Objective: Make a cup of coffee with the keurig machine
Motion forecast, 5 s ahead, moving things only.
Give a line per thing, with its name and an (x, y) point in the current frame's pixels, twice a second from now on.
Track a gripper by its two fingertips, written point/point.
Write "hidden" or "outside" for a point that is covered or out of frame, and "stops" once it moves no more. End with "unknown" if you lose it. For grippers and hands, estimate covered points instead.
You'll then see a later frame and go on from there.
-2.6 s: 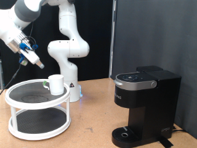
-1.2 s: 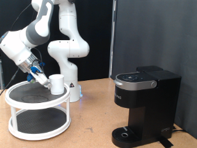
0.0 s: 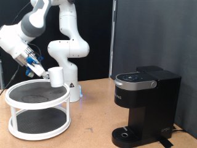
white mug: (56, 77) (62, 76) (69, 76) (77, 78) (85, 84) (90, 93) (95, 106) (106, 116) (115, 119) (118, 121) (120, 121)
gripper: (48, 78)/(48, 78) (47, 70)/(47, 70) (59, 72)/(59, 72) (68, 78)/(68, 78) (78, 85)/(78, 85) (79, 92)/(79, 92) (85, 104)/(85, 104) (96, 114)/(96, 114) (106, 118)/(106, 118) (109, 119)/(109, 119) (111, 119)/(111, 119)

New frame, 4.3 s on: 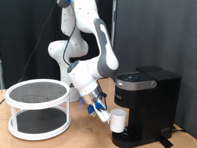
white mug: (117, 121) (119, 121) (122, 121) (122, 126) (123, 128) stops
gripper: (108, 119)/(108, 119) (110, 119)/(110, 119) (113, 119)/(113, 119) (113, 120)/(113, 120) (111, 117)/(113, 123) (102, 112)/(104, 120) (96, 107)/(97, 114) (101, 98)/(103, 104) (104, 84)/(106, 88) (107, 76)/(109, 79) (111, 57)/(114, 59)

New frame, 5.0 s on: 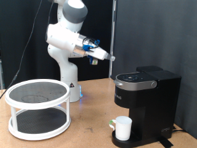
gripper: (111, 57)/(114, 59) (110, 44)/(114, 46) (112, 42)/(118, 42) (112, 42)/(121, 44) (110, 43)/(120, 45) (120, 44)/(131, 46) (123, 54)/(135, 58) (125, 64)/(132, 67) (129, 71)/(129, 71) (128, 74)/(128, 74) (130, 76)/(130, 76)

